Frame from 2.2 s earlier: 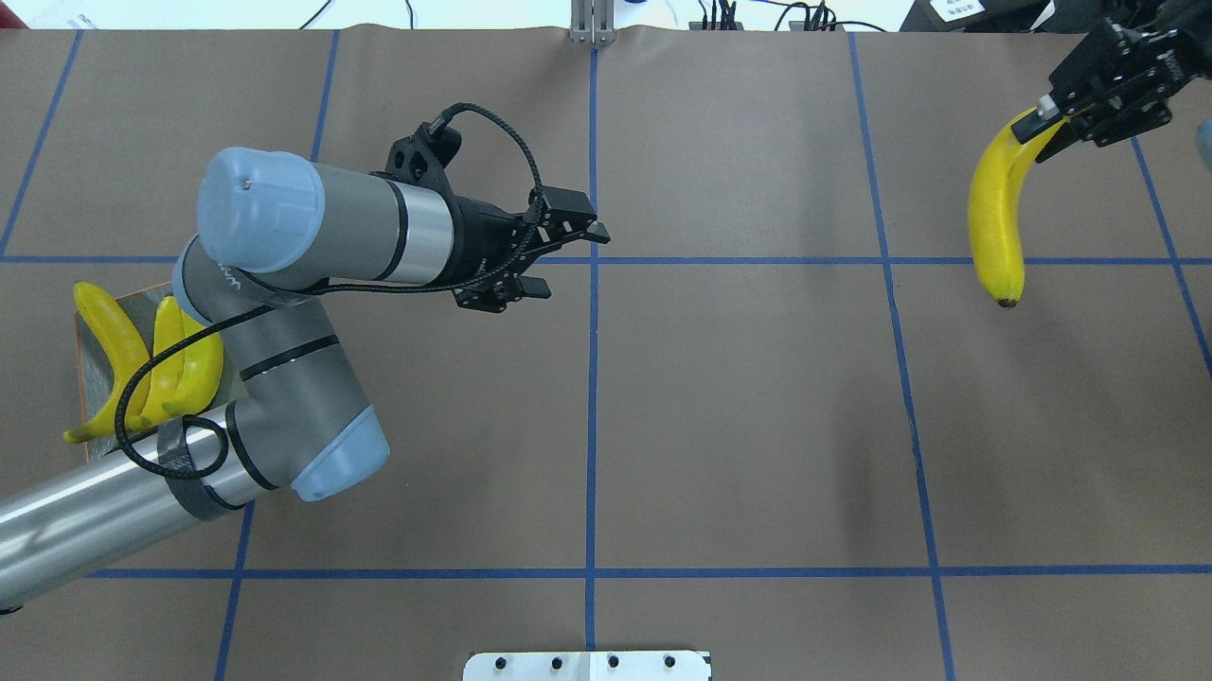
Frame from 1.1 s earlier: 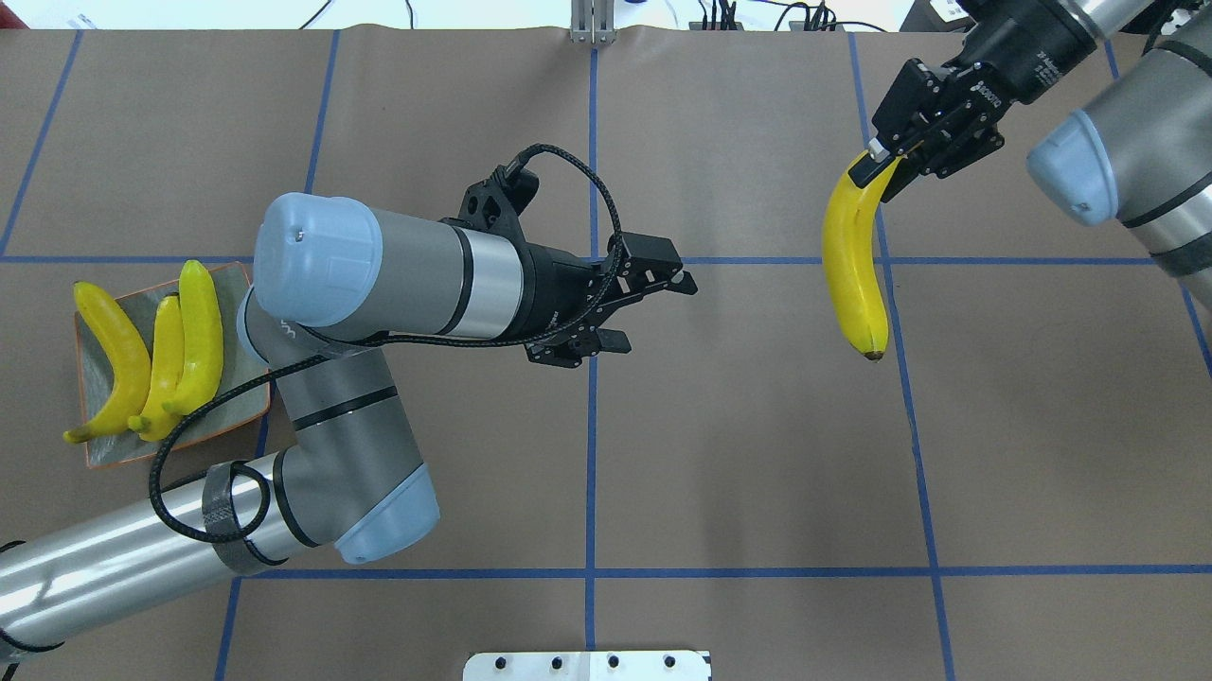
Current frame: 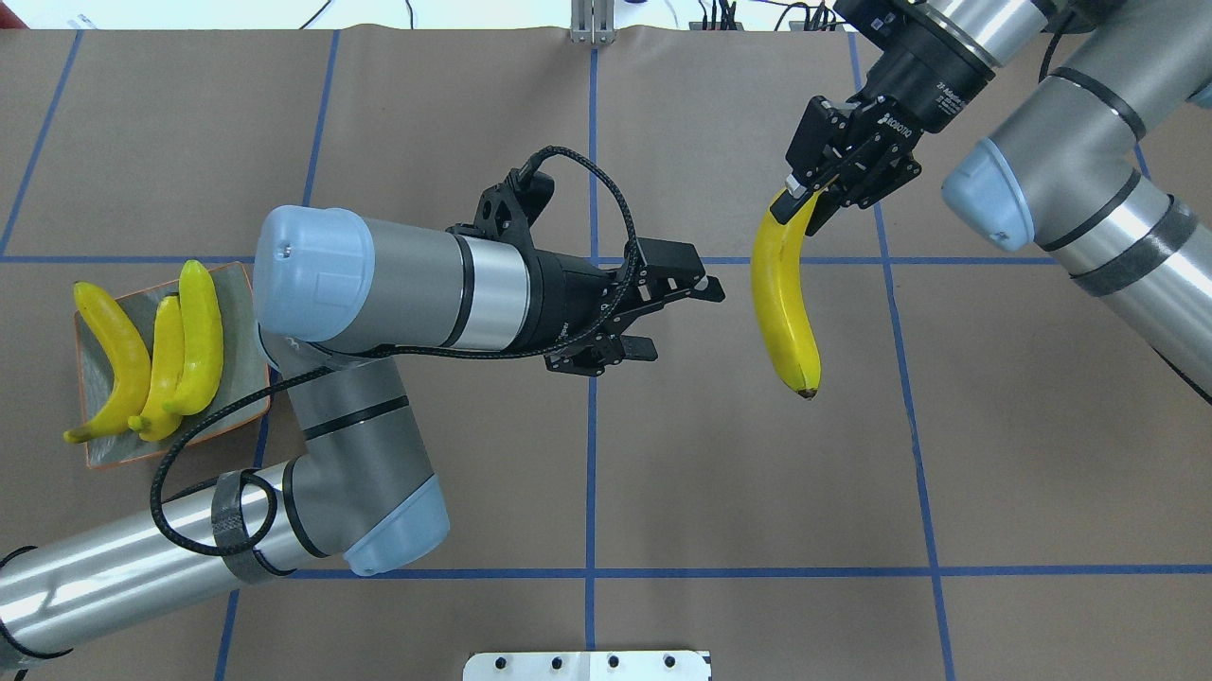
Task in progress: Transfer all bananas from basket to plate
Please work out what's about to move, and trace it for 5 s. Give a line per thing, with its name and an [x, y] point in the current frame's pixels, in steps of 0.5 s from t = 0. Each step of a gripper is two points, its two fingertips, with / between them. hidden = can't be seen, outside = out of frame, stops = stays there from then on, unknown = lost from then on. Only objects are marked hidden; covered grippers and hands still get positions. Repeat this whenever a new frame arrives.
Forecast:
yellow banana: [782, 295] [769, 312] [765, 314] [765, 314] [765, 312] [769, 311] [775, 308] [768, 300] [763, 292] [694, 283] [596, 275]
robot's left gripper: [657, 347]/[718, 294] [669, 344]/[732, 290] [693, 360]/[757, 307] [726, 359]/[792, 306] [745, 347]/[810, 294] [750, 341]/[813, 290] [774, 328]/[803, 305] [772, 325]/[799, 303] [768, 323]/[795, 301] [726, 326]/[751, 305] [609, 309]/[633, 292]
robot's right gripper: [777, 221]/[800, 231] [758, 240]/[781, 248] [753, 241]/[775, 249] [753, 240]/[775, 247] [754, 238]/[776, 246] [755, 238]/[777, 246] [755, 237]/[778, 245] [754, 225]/[791, 239] [773, 189]/[830, 213] [848, 117]/[914, 134] [947, 141]/[1022, 148]

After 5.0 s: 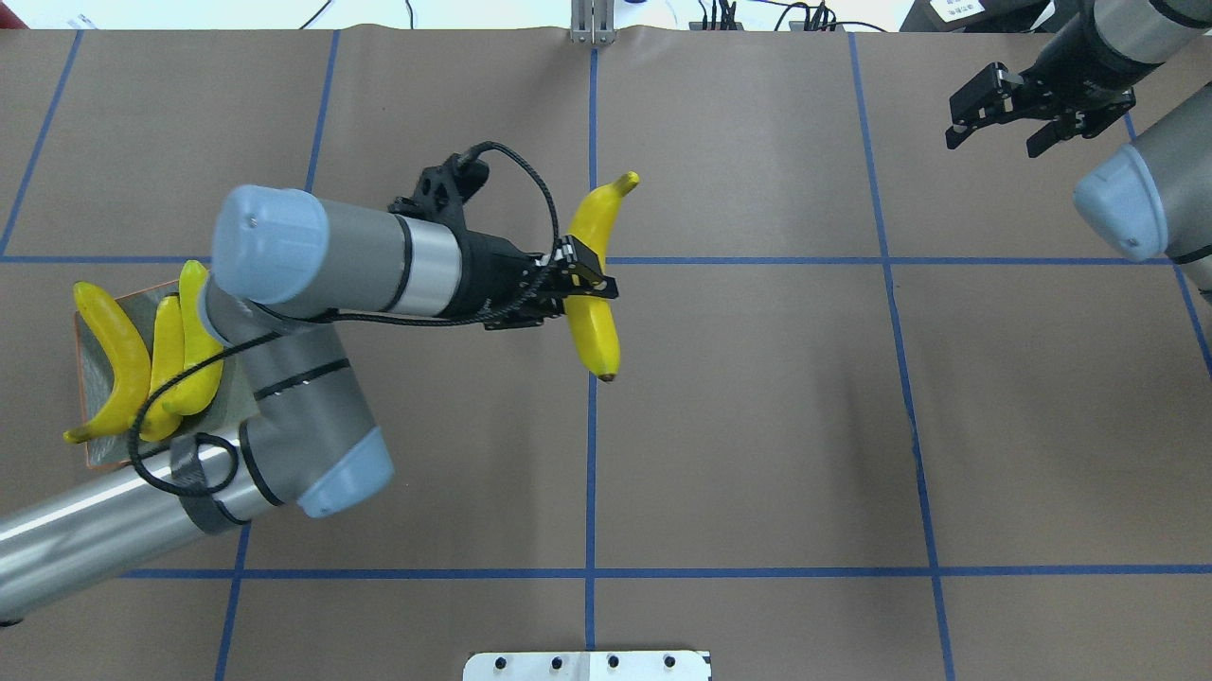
yellow banana: [593, 274] [431, 230] [309, 246] [214, 272] [134, 302] [120, 309] [140, 321] [156, 332] [164, 338] [171, 351] [172, 352]
robot's left gripper: [603, 307]/[627, 291] [445, 252]/[468, 242] [313, 257]/[338, 261] [209, 270]/[236, 285] [122, 300]/[148, 320] [97, 304]/[122, 325] [117, 315]/[140, 335] [136, 325]/[159, 346] [138, 325]/[162, 348] [123, 309]/[174, 360] [136, 311]/[187, 362]
robot's right gripper: [949, 143]/[1024, 149] [1022, 174]/[1102, 166] [1062, 190]/[1141, 179] [1066, 195]/[1146, 185] stops

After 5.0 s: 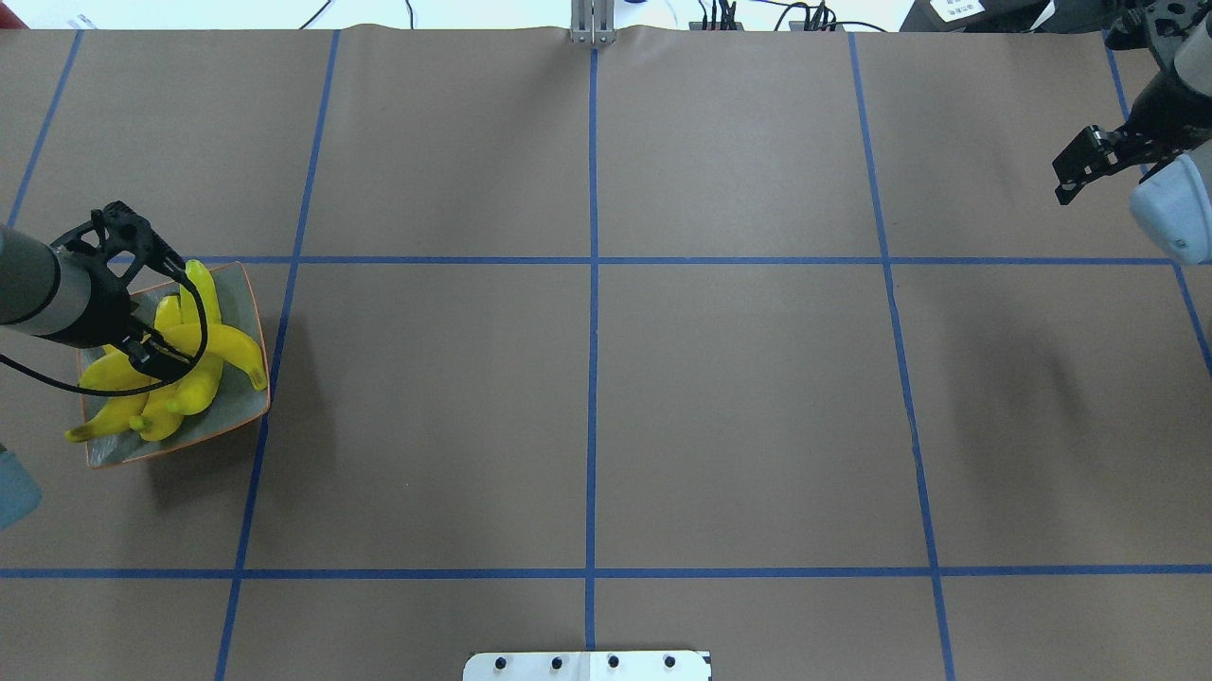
robot's left gripper: [136, 310]/[187, 361] [120, 233]/[179, 282] [8, 157]/[77, 196] outside outside outside outside outside outside stops
robot's right gripper: [1065, 201]/[1143, 192] [1093, 191]/[1171, 179] [1196, 188]/outside outside outside outside outside outside outside outside outside

